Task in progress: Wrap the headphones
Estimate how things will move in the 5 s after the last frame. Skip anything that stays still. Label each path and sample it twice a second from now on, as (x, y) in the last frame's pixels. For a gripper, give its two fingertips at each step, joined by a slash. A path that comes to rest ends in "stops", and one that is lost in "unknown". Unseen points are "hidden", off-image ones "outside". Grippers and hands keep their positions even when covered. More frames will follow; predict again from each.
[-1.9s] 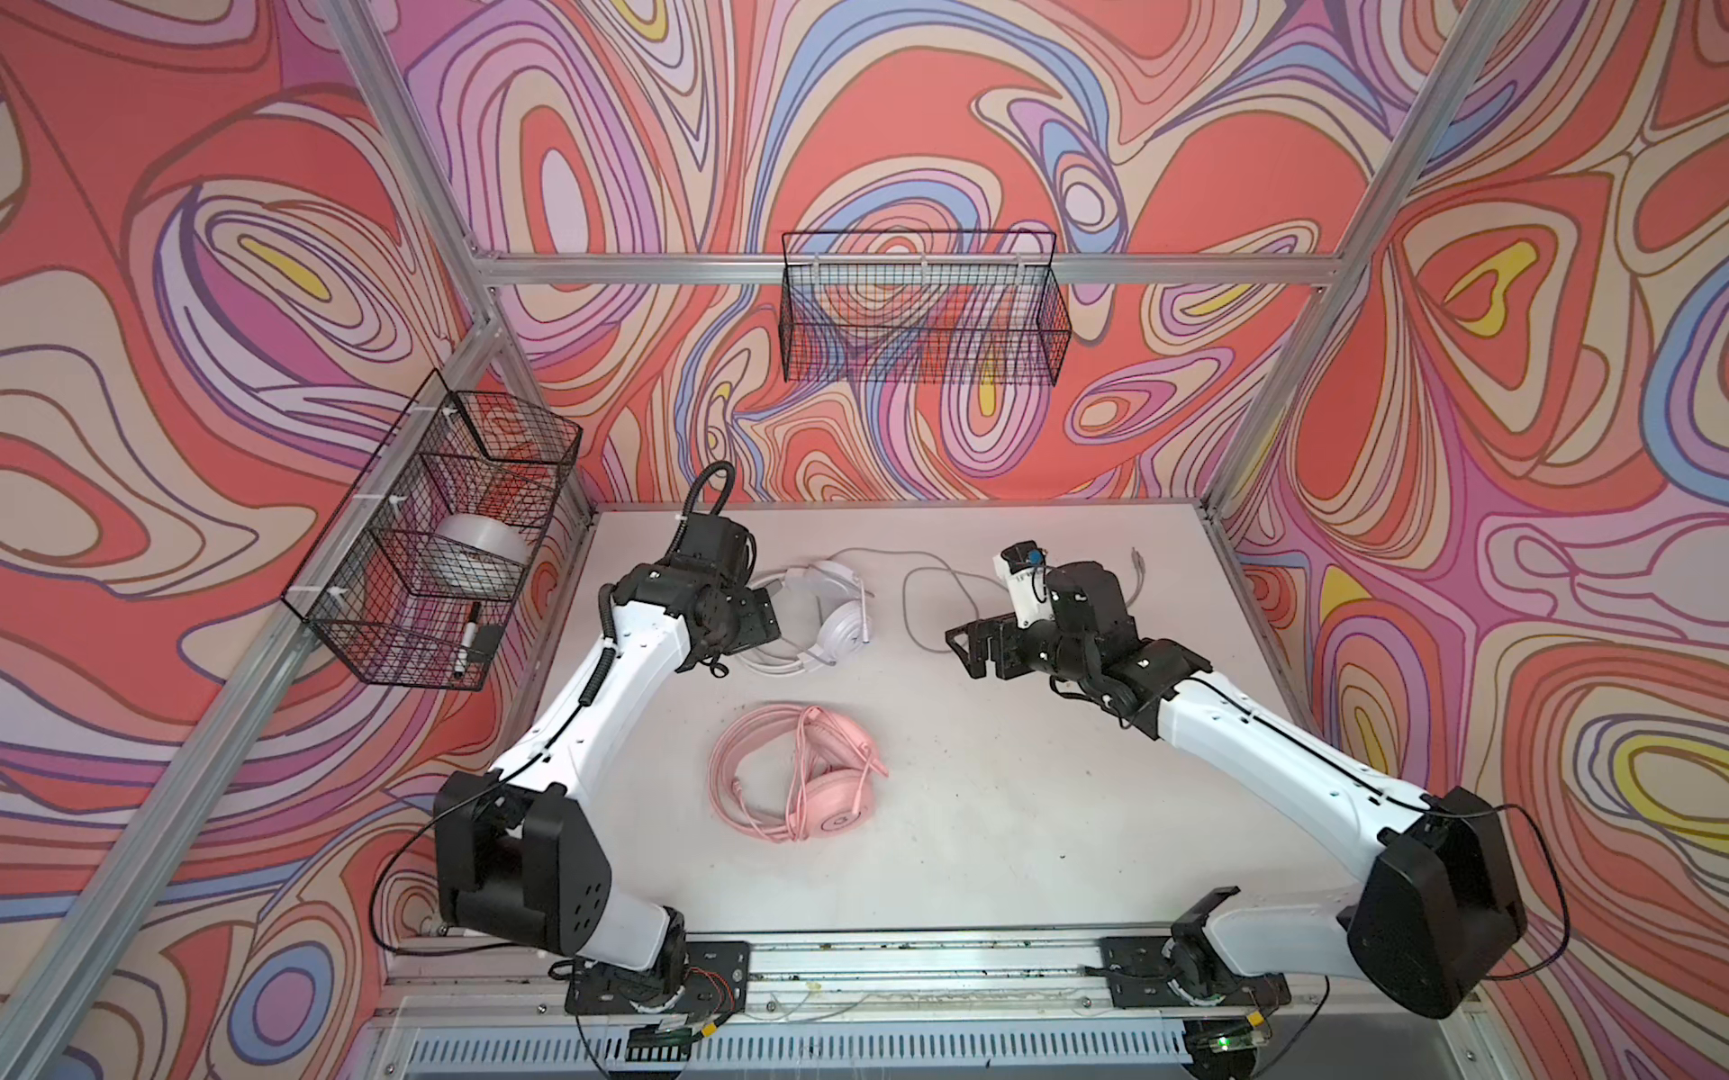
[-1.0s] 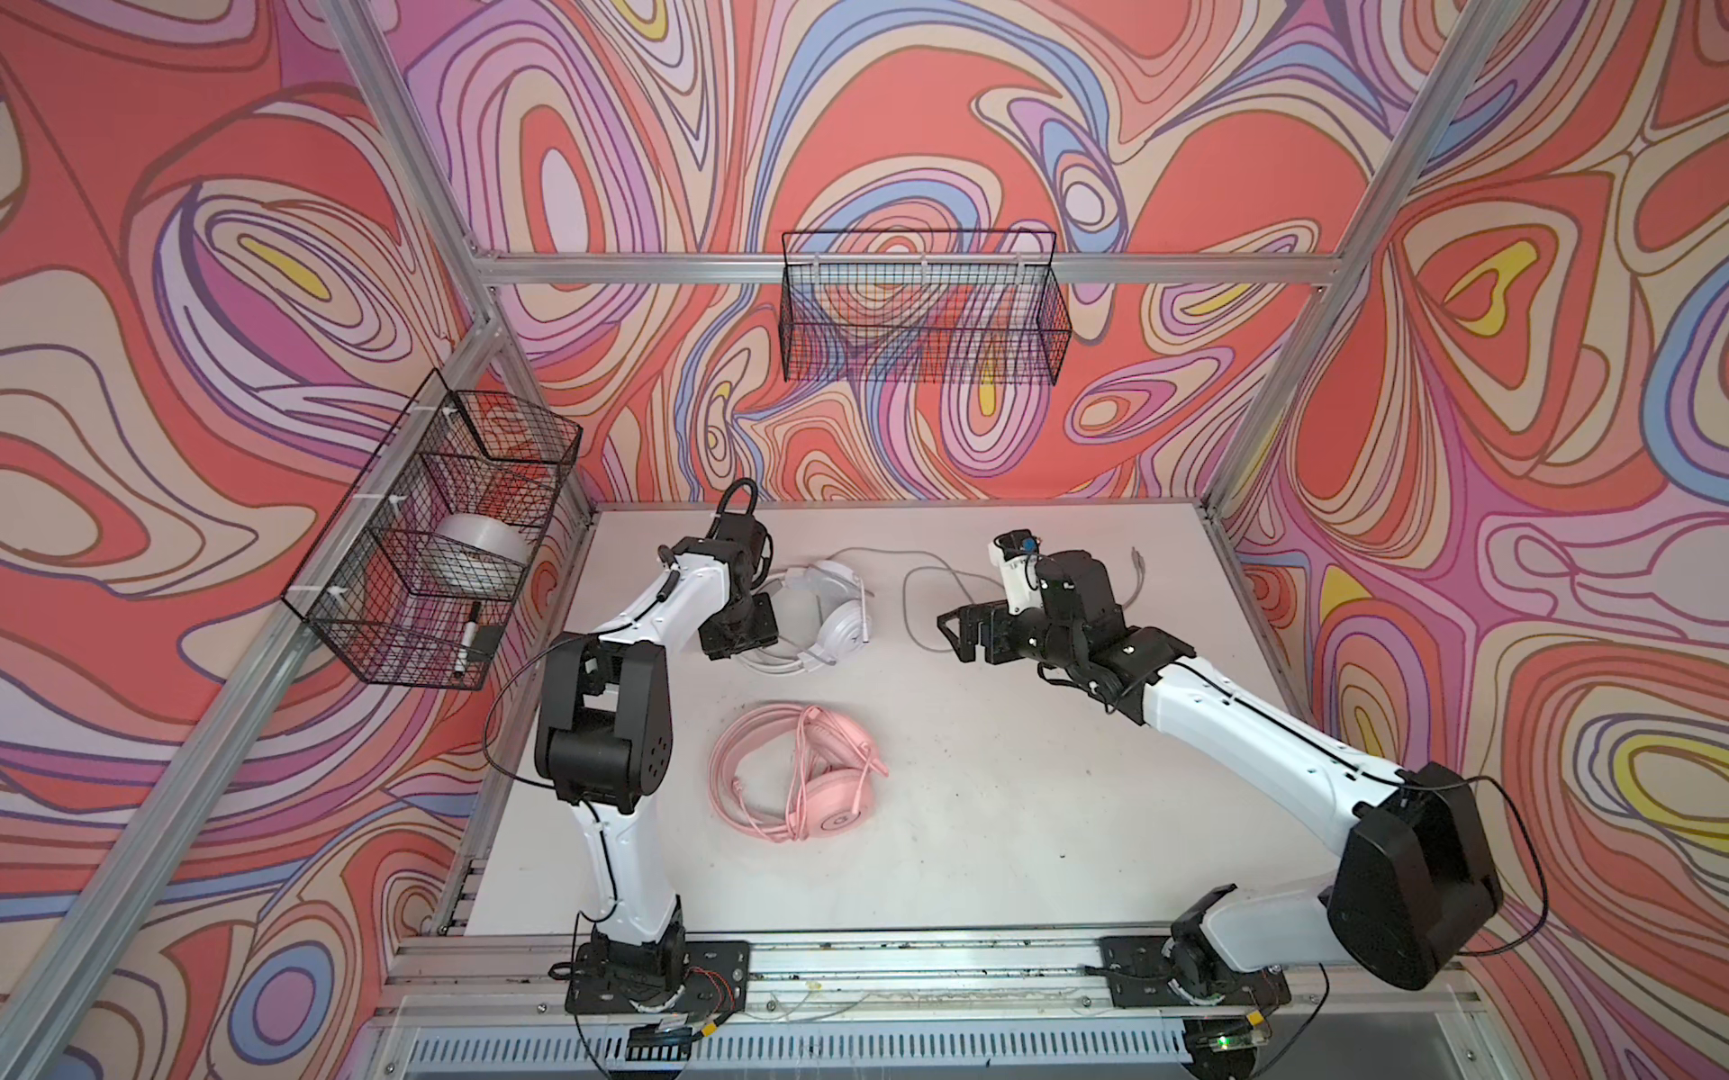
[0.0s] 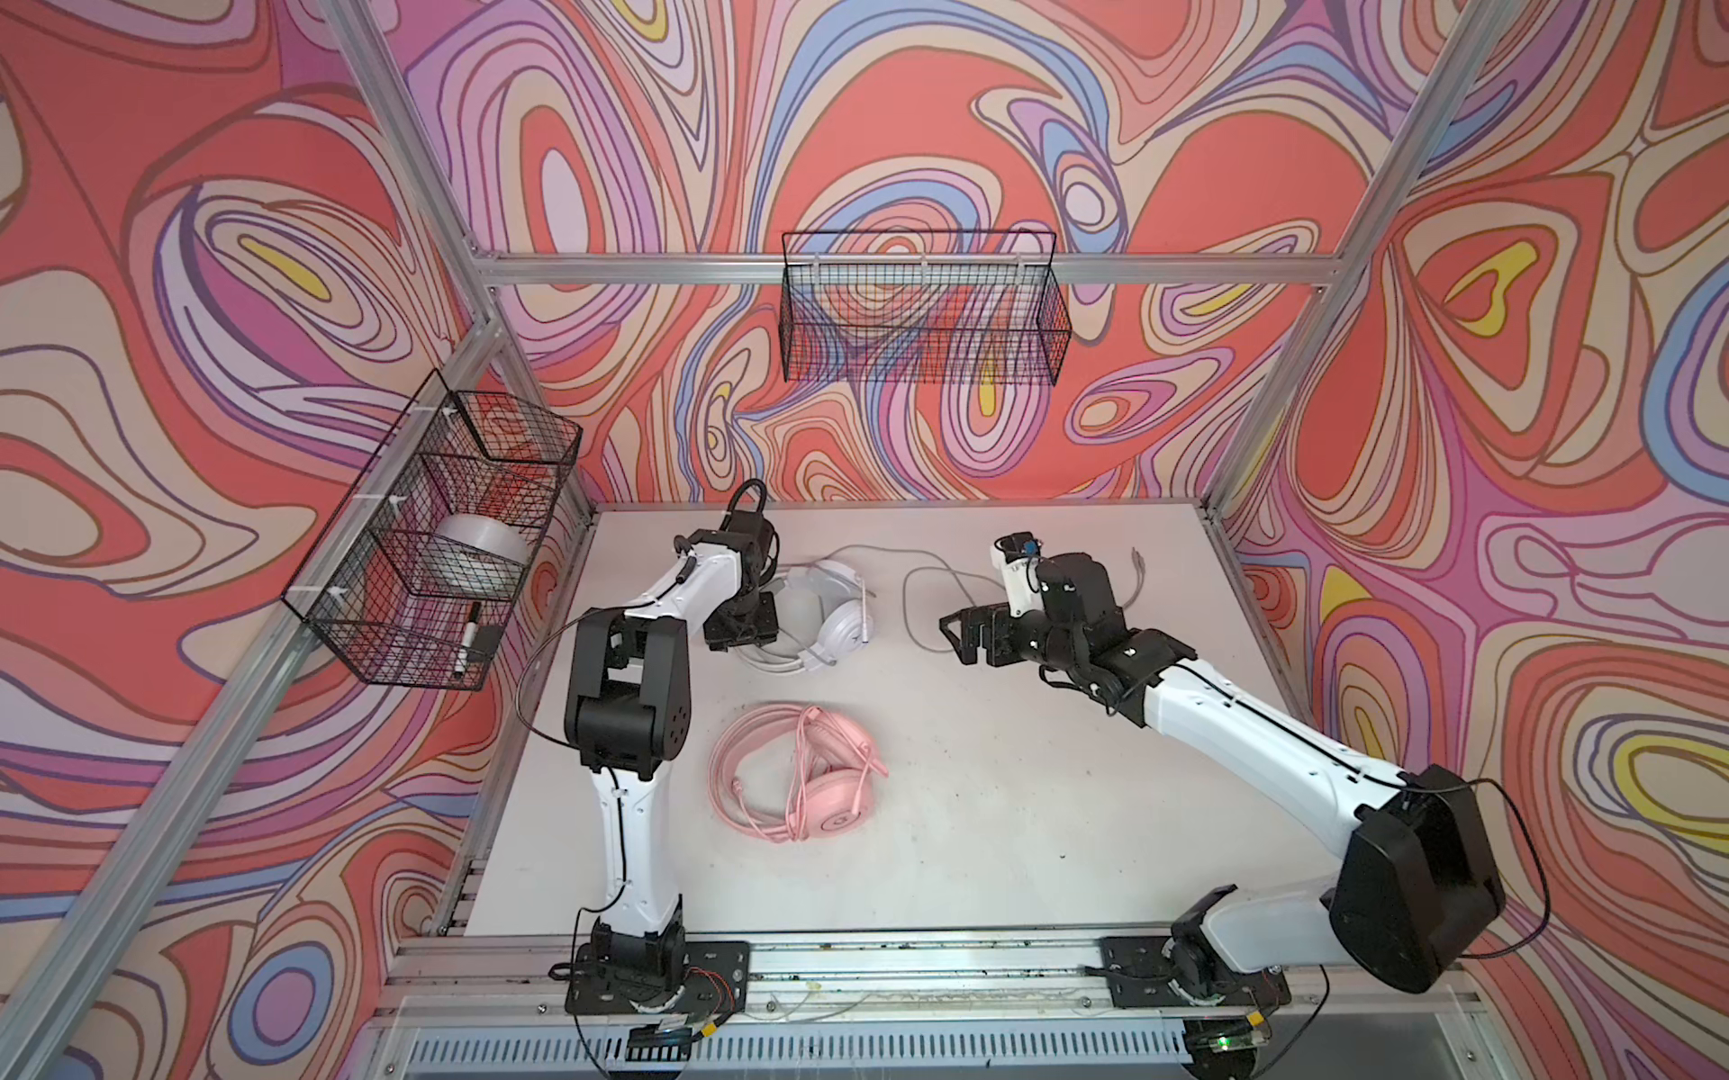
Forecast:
white headphones with cable: (821, 616) (823, 618) (824, 621) (829, 629) (832, 607) (837, 599) (841, 590) (847, 593) (866, 601) (883, 607) (894, 613)
robot's left gripper: (727, 649)/(760, 643) (732, 652)/(760, 648) (737, 653)/(758, 650) (744, 650)/(750, 649) (745, 604)/(749, 604) (739, 541)/(743, 541) (754, 565)/(758, 565) (770, 565)/(774, 566) (793, 569)/(796, 569) (812, 578)/(815, 579) (823, 580)/(826, 581)
robot's right gripper: (942, 623)/(998, 613) (944, 626)/(1001, 615) (945, 627)/(1001, 616) (947, 631)/(1004, 620) (950, 630)/(1009, 618) (948, 605)/(1004, 596) (973, 577)/(1022, 580) (930, 551)/(966, 566) (897, 561)/(925, 579) (852, 556)/(869, 586) (845, 562)/(851, 599)

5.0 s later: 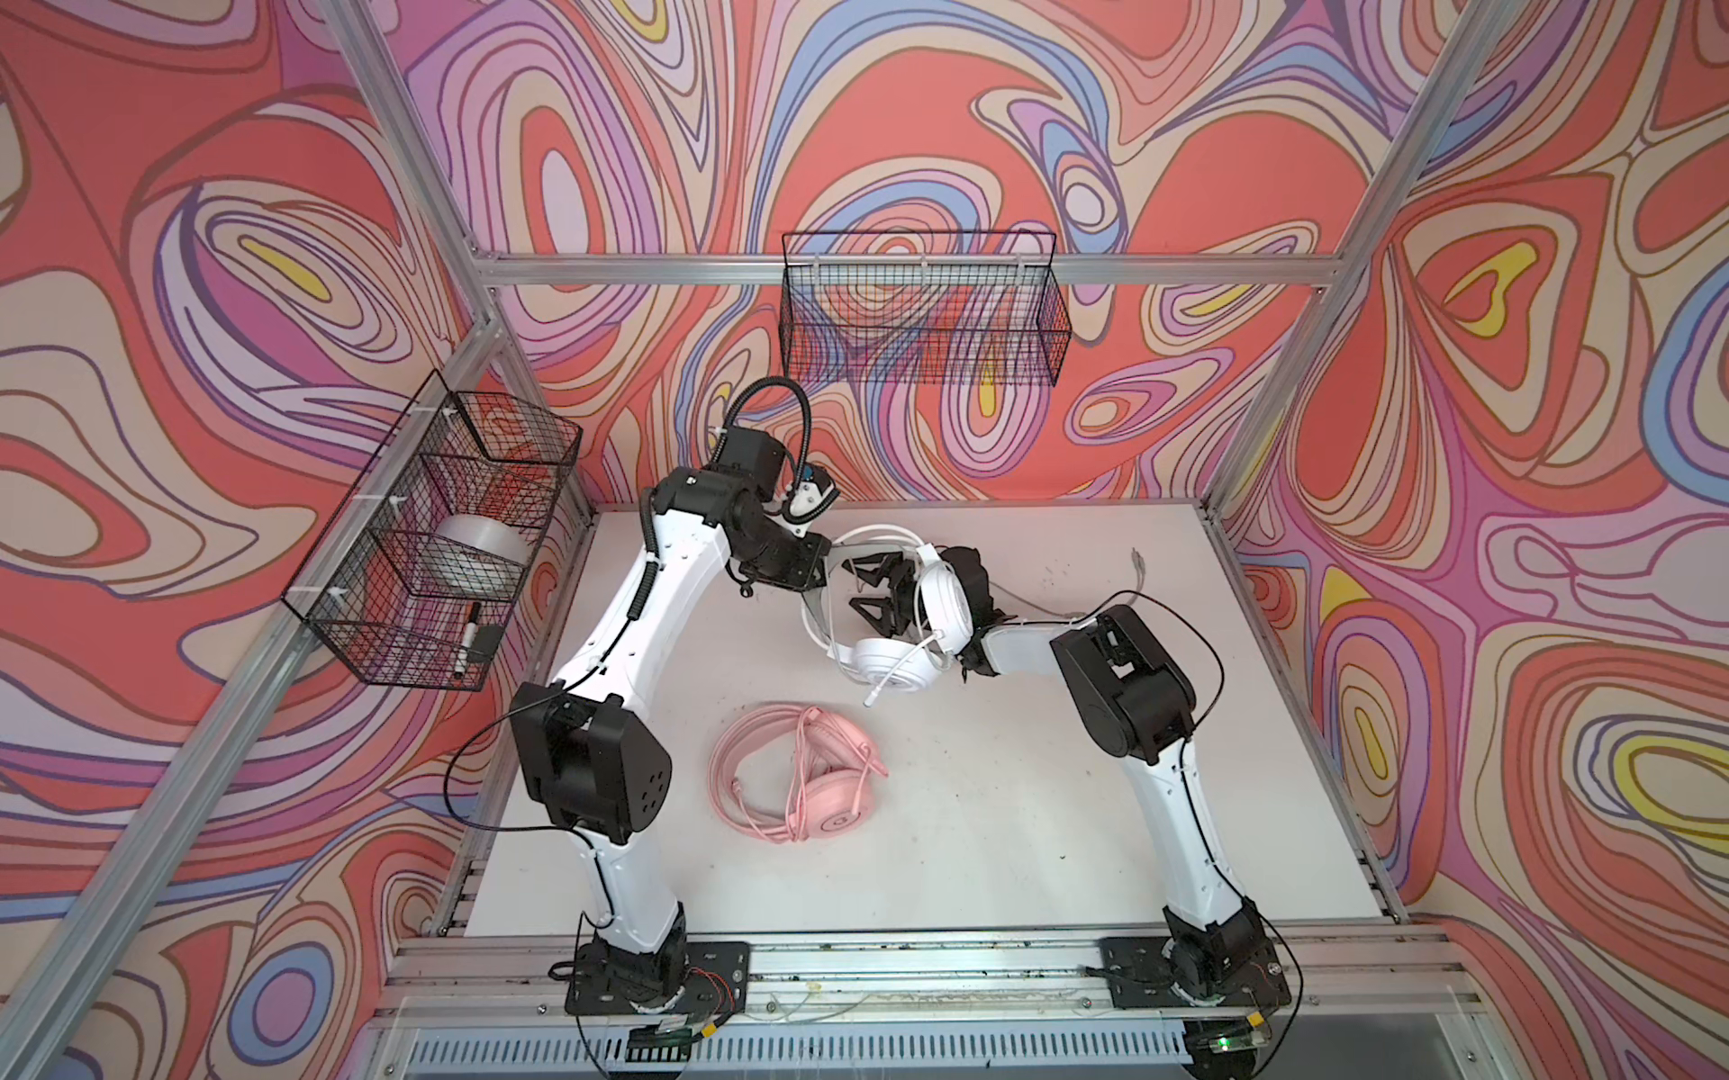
white headphones with cable: (894, 613) (897, 618) (883, 645) (870, 668) (861, 672) (875, 649) (884, 635) (891, 631) (900, 629) stops
robot's left gripper: (823, 580)/(826, 581) (826, 587)/(829, 588) (812, 611)/(816, 612) (799, 622)/(802, 623) (784, 622)/(788, 624) (791, 610)/(794, 612) (799, 599)/(803, 599) (805, 609)/(809, 610) (814, 605)/(818, 606) (824, 609)/(828, 609) (829, 613)/(832, 613)
robot's right gripper: (845, 562)/(851, 599) (845, 556)/(845, 569) (888, 556)/(888, 558) (900, 520)/(900, 522) (906, 501)/(907, 502) (941, 452)/(942, 453) (975, 427)/(975, 428) (989, 435)/(990, 436) (985, 523)/(986, 524) (981, 575)/(983, 576) (983, 546)/(999, 555)

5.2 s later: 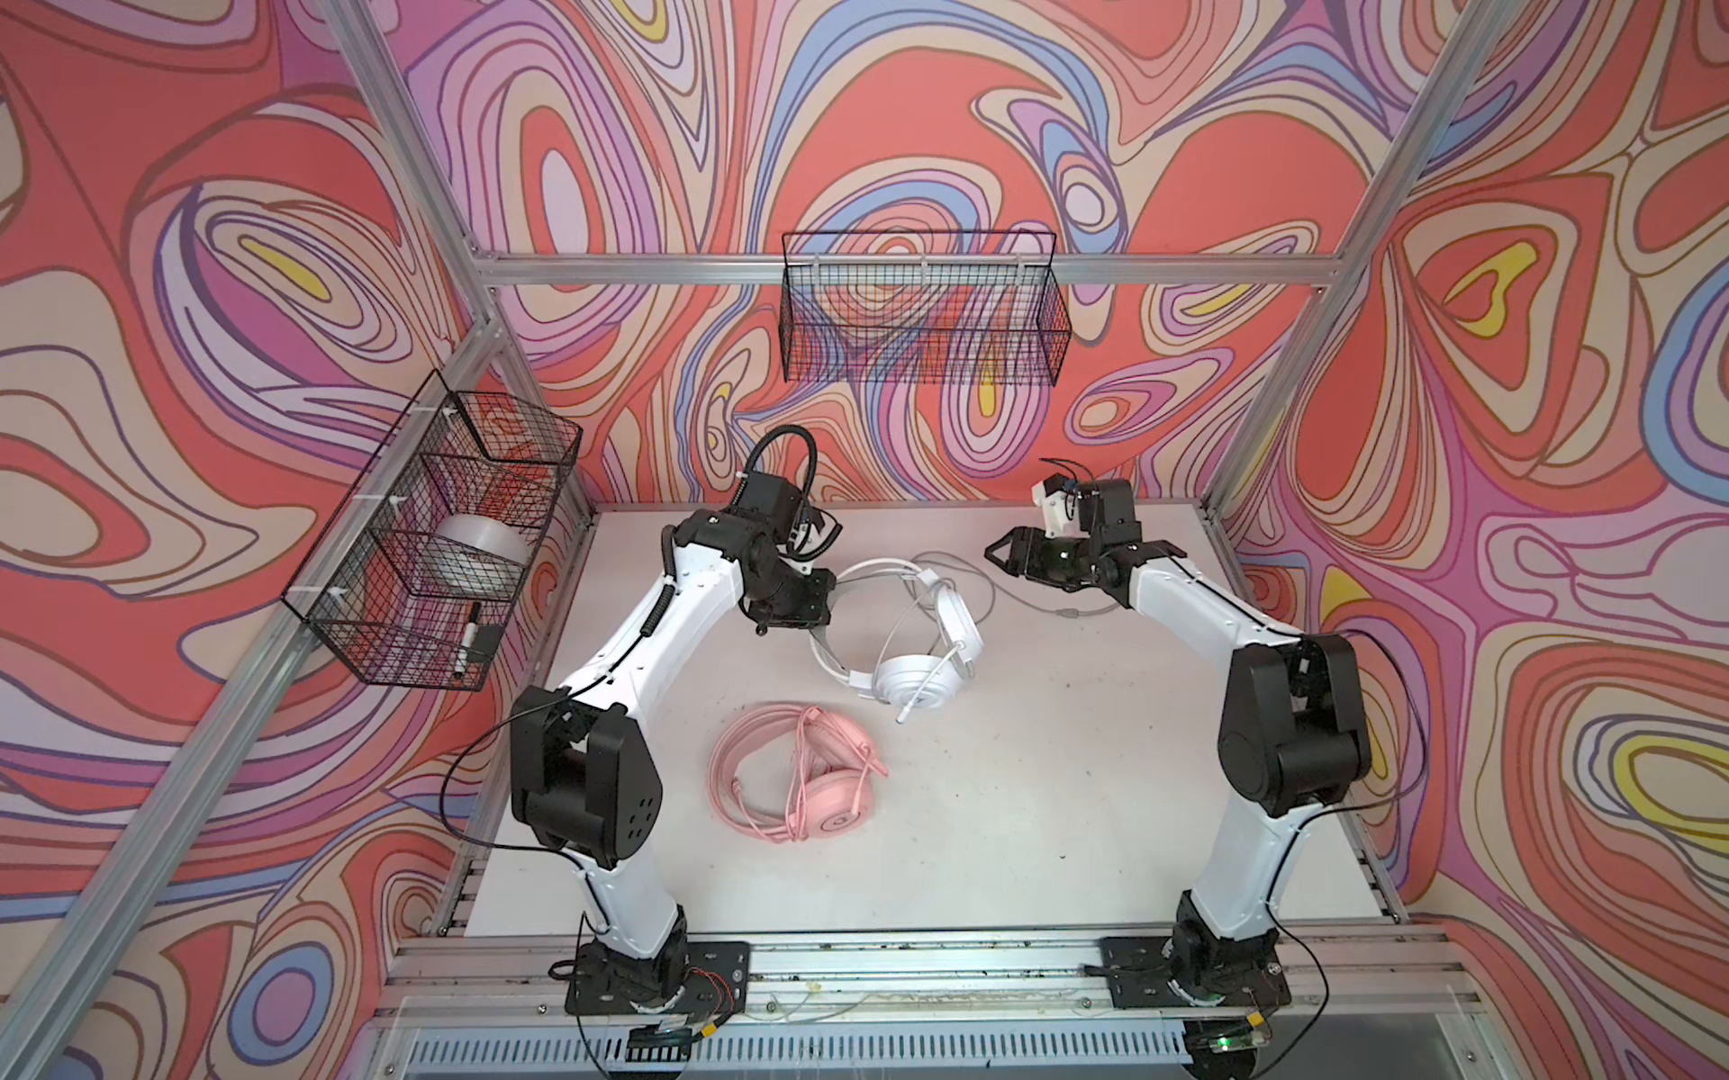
white headphones with cable: (908, 640) (909, 620) (910, 599) (909, 588) (899, 581) stops
robot's left gripper: (826, 620)/(830, 620) (823, 606)/(826, 606) (825, 577)/(829, 576) (816, 576)/(820, 575) (807, 574)/(811, 573) (797, 575)/(801, 574) stops
robot's right gripper: (987, 552)/(1013, 560) (984, 594)/(1015, 591) (944, 588)/(975, 587) (954, 604)/(966, 609) (959, 627)/(963, 628) (999, 676)/(1000, 676) (1078, 733)/(1080, 733) (1053, 653)/(1075, 650) (1026, 639)/(1046, 637) (1014, 649)/(1031, 646) (1018, 646)/(1024, 645)

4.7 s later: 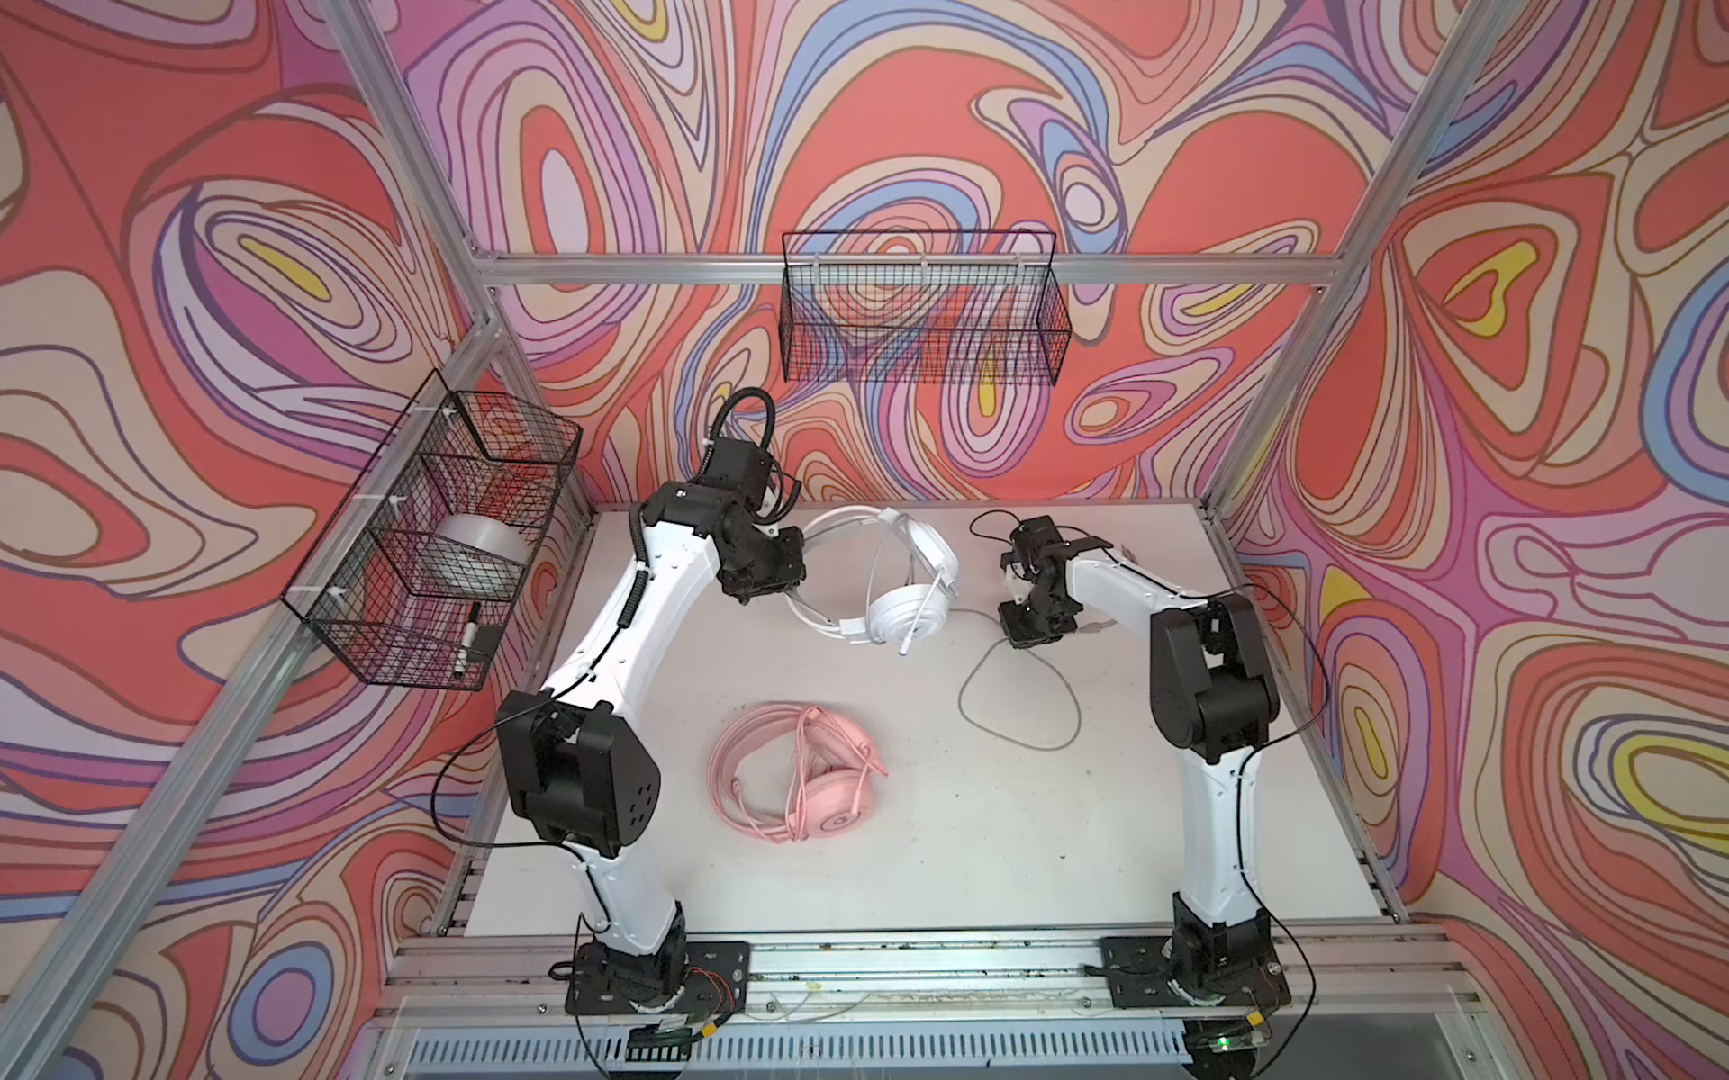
white headphones with cable: (886, 583) (886, 580) (886, 575) (886, 575) (887, 573) (890, 563) (890, 553) (887, 537) (884, 536) (879, 528) (872, 527)
robot's left gripper: (794, 582)/(798, 581) (794, 580)/(798, 579) (794, 578)/(798, 577) (793, 579)/(797, 578) (793, 580)/(797, 579) (798, 565)/(801, 564) (800, 549)/(804, 547) (795, 540)/(799, 539) (790, 553)/(794, 552) (795, 572)/(799, 569) (790, 571)/(793, 568)
robot's right gripper: (1015, 645)/(1027, 642) (1020, 648)/(1021, 647) (1028, 660)/(1029, 659) (1038, 679)/(1039, 678) (1016, 653)/(1032, 649) (970, 632)/(993, 629) (962, 636)/(983, 633) (970, 649)/(981, 648) (978, 652)/(979, 652) (959, 680)/(960, 679) (941, 691)/(942, 690)

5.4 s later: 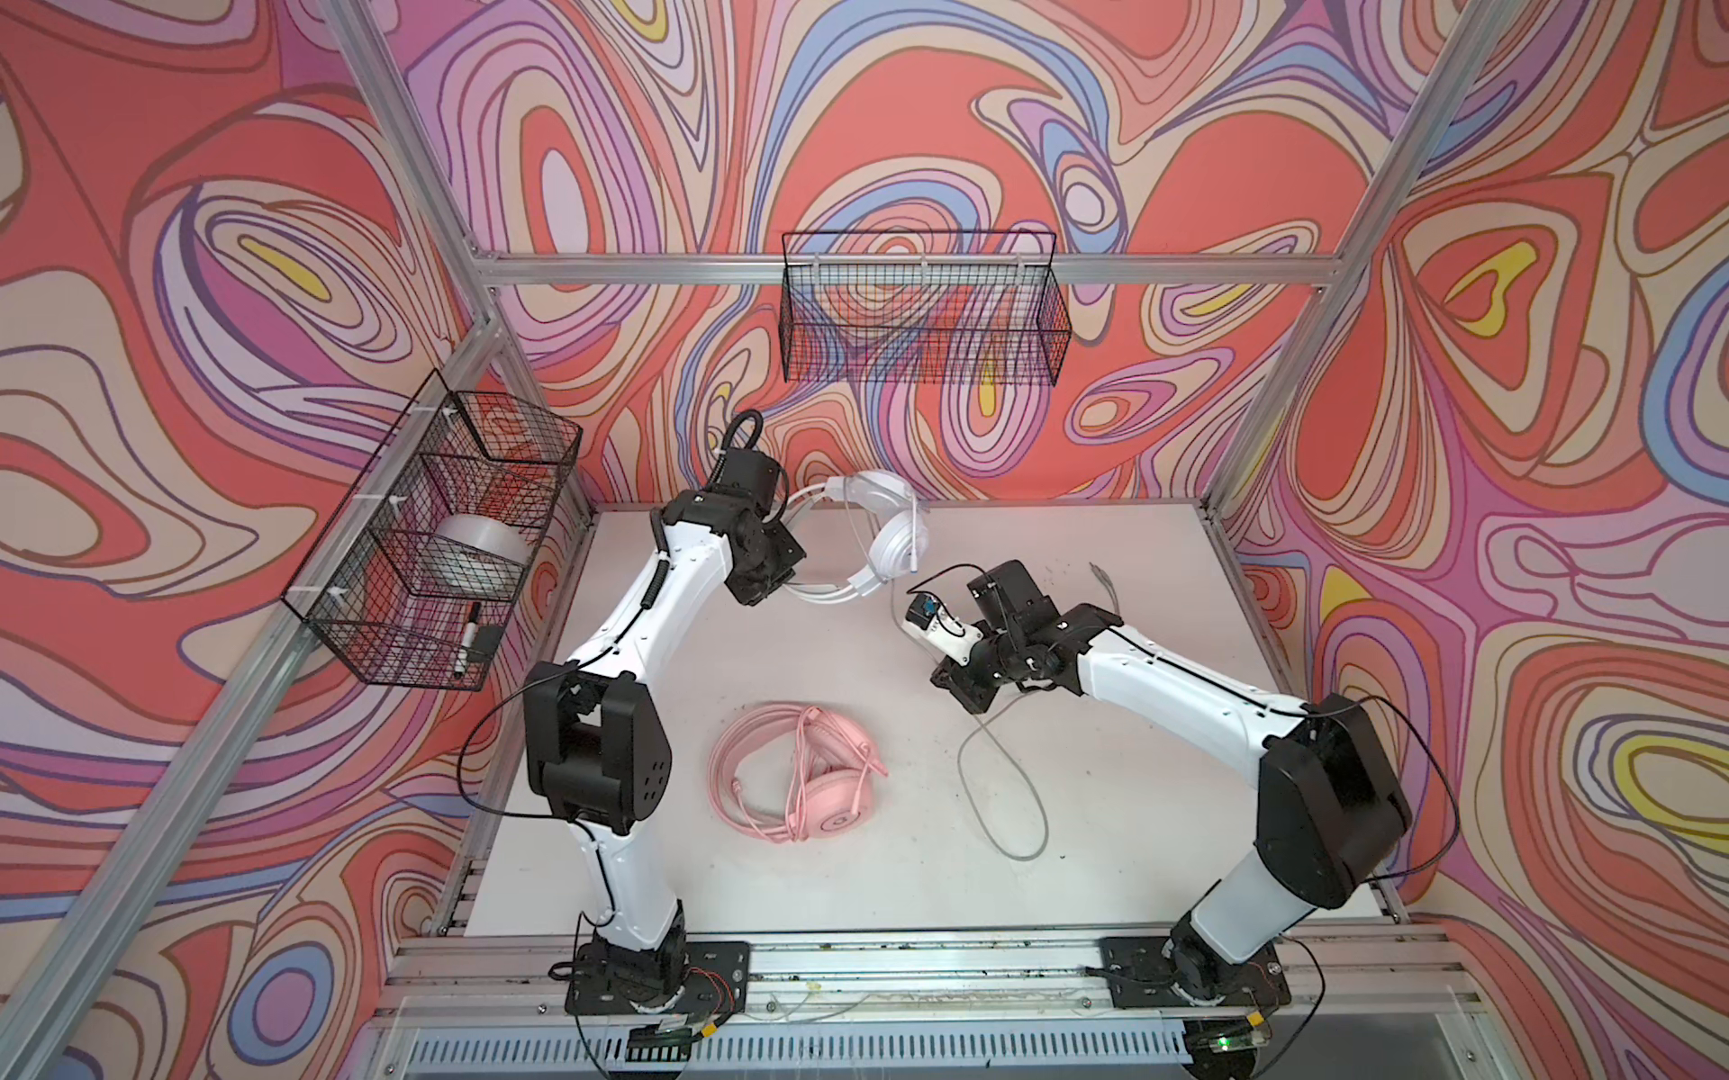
white headphones with cable: (864, 537) (859, 561) (854, 587) (858, 603) (866, 618) (873, 625) (880, 622) (885, 618) (888, 622) stops
robot's left gripper: (782, 580)/(785, 577) (777, 586)/(781, 584) (770, 600)/(774, 599) (769, 608)/(773, 607) (778, 602)/(782, 602) (785, 602)/(789, 602) (796, 600)/(800, 600) (799, 596)/(803, 596) (801, 600)/(805, 600) (807, 604)/(811, 605) (816, 608)/(820, 608)
robot's right gripper: (934, 681)/(935, 680) (919, 661)/(920, 659) (918, 652)/(918, 650) (912, 638)/(912, 636) (913, 610)/(913, 607) (915, 589)/(916, 587) (919, 574)/(920, 572) (922, 571)/(924, 568) (943, 566)/(948, 559) (951, 595)/(958, 590) (958, 626)/(965, 622)

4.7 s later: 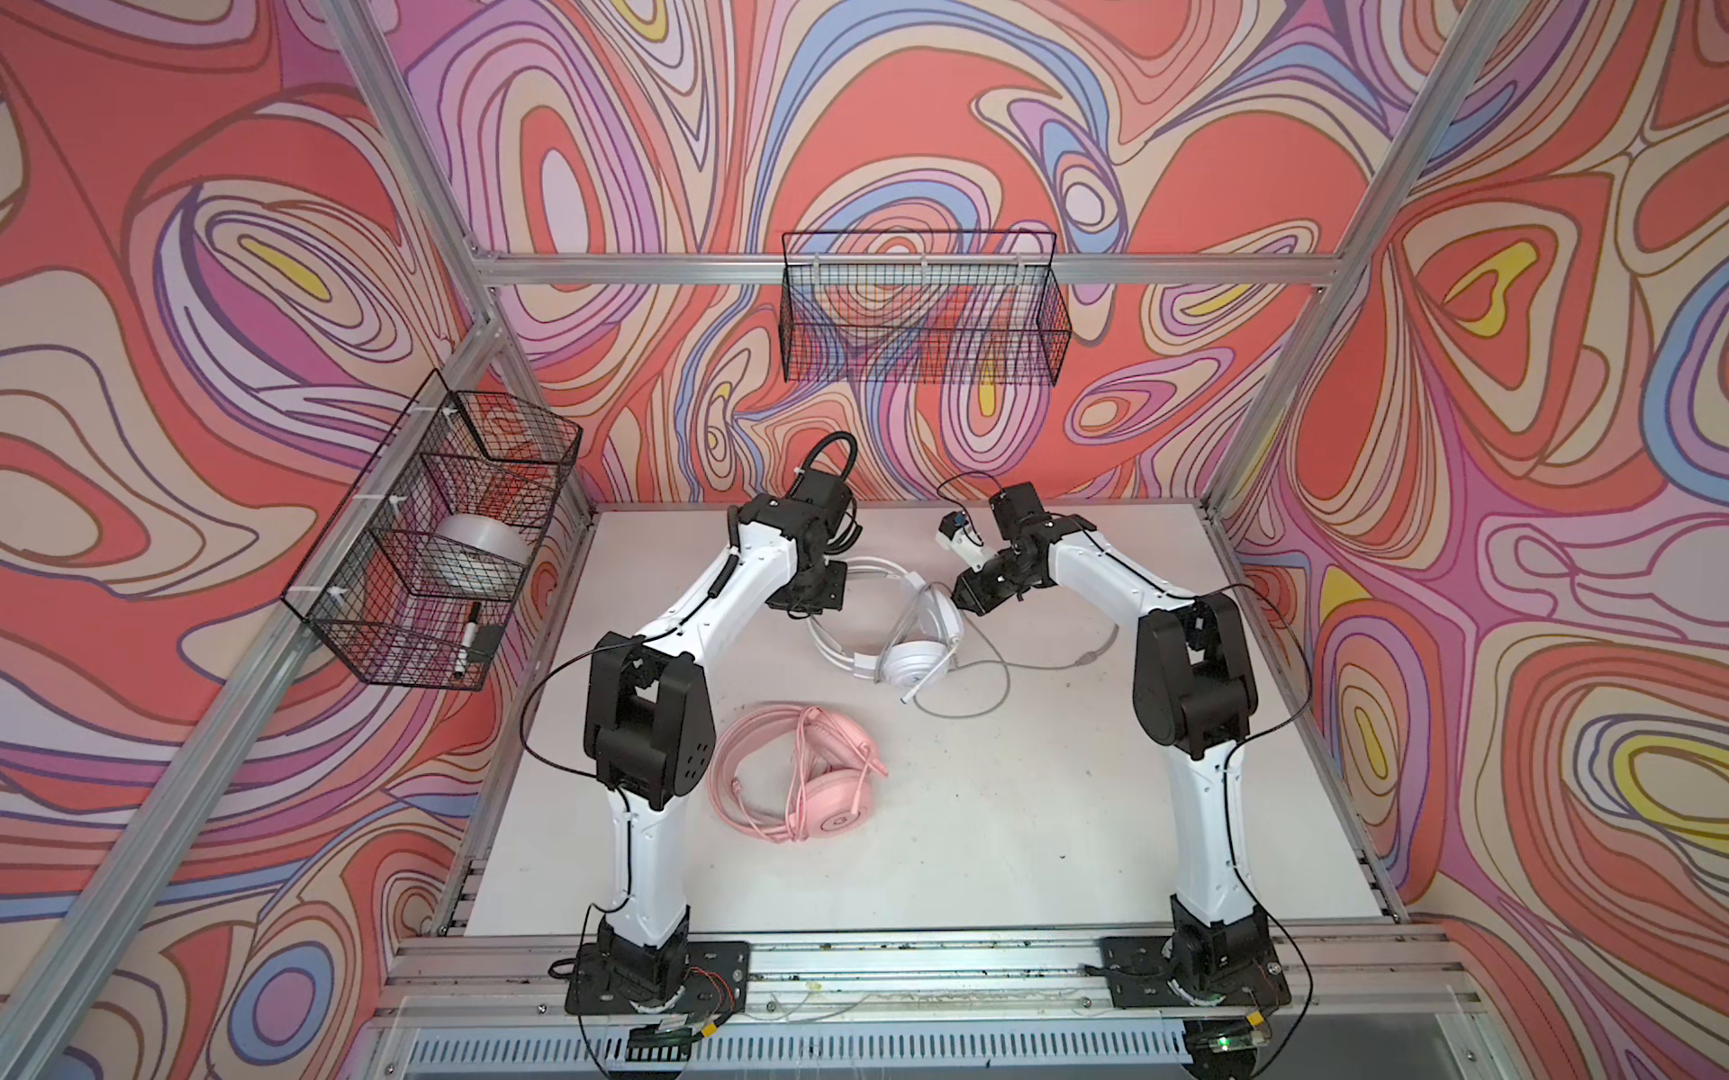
white headphones with cable: (897, 632) (902, 621) (901, 610) (895, 587) (899, 576) (895, 564) (899, 559) (888, 560) (885, 548) (879, 549) (872, 567)
robot's left gripper: (812, 606)/(816, 606) (816, 605)/(820, 605) (814, 600)/(818, 600) (804, 581)/(808, 580) (809, 579)/(813, 578) (805, 573)/(809, 572) (810, 572)/(814, 571) (798, 582)/(801, 580) (803, 576)/(806, 574) (794, 577)/(797, 575) (783, 590)/(786, 587)
robot's right gripper: (953, 603)/(960, 599) (962, 629)/(971, 625) (970, 639)/(983, 635) (976, 649)/(983, 647) (978, 640)/(980, 640) (1002, 590)/(1003, 589) (1008, 610)/(1010, 609) (1020, 636)/(1022, 635) (968, 653)/(970, 652) (937, 666)/(938, 664) (930, 702)/(931, 700)

